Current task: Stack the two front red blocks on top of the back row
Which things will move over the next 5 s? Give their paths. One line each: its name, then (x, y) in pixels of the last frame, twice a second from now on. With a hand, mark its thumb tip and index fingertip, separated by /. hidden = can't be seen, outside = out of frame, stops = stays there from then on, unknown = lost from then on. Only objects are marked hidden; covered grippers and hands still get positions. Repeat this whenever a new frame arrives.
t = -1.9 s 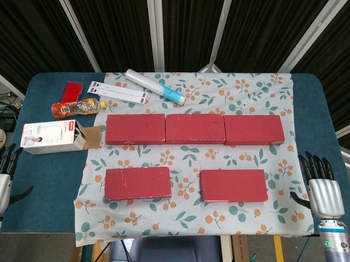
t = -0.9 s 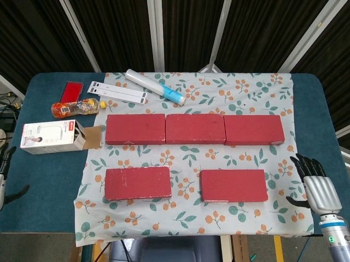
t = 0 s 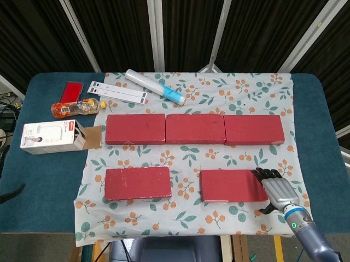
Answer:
red block with chipped corner: (234, 186) (234, 186) (234, 186) (233, 186) (233, 182) (235, 164) (235, 135) (227, 123) (221, 122) stops
right robot hand: (260, 210)/(252, 171) (247, 208)/(238, 170) (239, 205)/(230, 168) (234, 203)/(225, 167) (233, 199)/(223, 164) (234, 181)/(225, 145) (232, 152)/(226, 116) (225, 137)/(219, 104) (219, 136)/(213, 104) stops

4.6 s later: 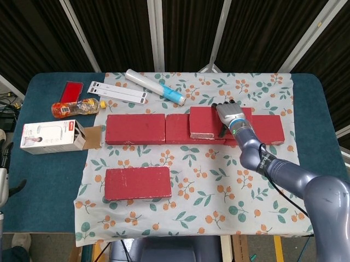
left robot hand: (26, 180)/(13, 142) (26, 180)/(12, 142) (25, 180)/(12, 142) (24, 179)/(10, 142) (20, 180)/(4, 145) (19, 181)/(0, 148) (37, 177)/(29, 140) (67, 172)/(77, 129) (100, 179)/(119, 138) (116, 192)/(135, 154) (117, 199)/(137, 163)
right robot hand: (220, 136)/(212, 105) (220, 137)/(213, 105) (221, 137)/(214, 105) (222, 137)/(214, 105) (225, 139)/(217, 102) (255, 161)/(256, 119) (279, 189)/(287, 148) (287, 207)/(298, 167) (289, 196)/(303, 158) (291, 193)/(307, 155) (291, 192)/(307, 154)

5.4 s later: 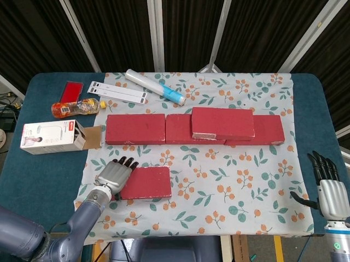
red block with white specks: (138, 183) (138, 183) (138, 183) (138, 183) (138, 183) (136, 182) (135, 172) (137, 146) (142, 121) (148, 117) (152, 121)
left robot hand: (120, 199)/(138, 163) (128, 198)/(143, 163) (132, 199)/(148, 164) (134, 200)/(149, 165) (133, 200)/(148, 165) (131, 199)/(147, 163) (130, 189)/(144, 154) (130, 163)/(145, 128) (135, 136)/(150, 102) (142, 130)/(157, 98) (146, 133)/(160, 102)
right robot hand: (291, 192)/(308, 154) (292, 191)/(309, 153) (293, 191)/(311, 153) (293, 191)/(312, 152) (294, 191)/(313, 152) (294, 190)/(313, 152) (294, 189)/(315, 151) (297, 188)/(318, 150) (301, 186)/(322, 149) (303, 185)/(325, 149) (303, 184)/(326, 149)

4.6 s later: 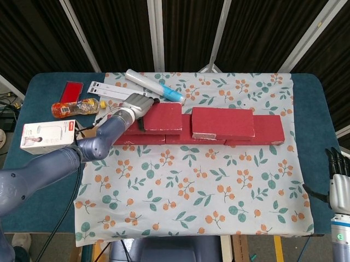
red block with white specks: (150, 118) (152, 121) (156, 123) (158, 121) (161, 122) stops
left robot hand: (144, 131)/(159, 100) (146, 133)/(160, 103) (150, 134)/(166, 105) (152, 133)/(166, 104) (156, 133)/(170, 105) (156, 135)/(170, 106) (156, 136)/(171, 107) (157, 134)/(171, 106) (158, 136)/(172, 106) (157, 136)/(171, 106) (155, 136)/(169, 105)

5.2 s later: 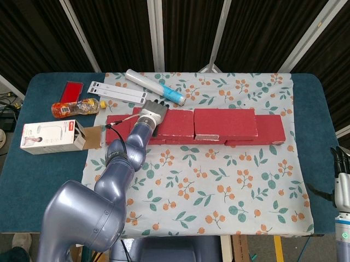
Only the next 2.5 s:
left robot hand: (154, 136)/(168, 105) (153, 130)/(167, 97) (136, 128)/(151, 90) (86, 151)/(94, 109) (37, 187)/(29, 145) (33, 195)/(21, 156)
right robot hand: (307, 183)/(331, 148) (306, 183)/(330, 148) (304, 184)/(326, 148) (299, 186)/(319, 149) (296, 189)/(311, 151) (294, 192)/(307, 153)

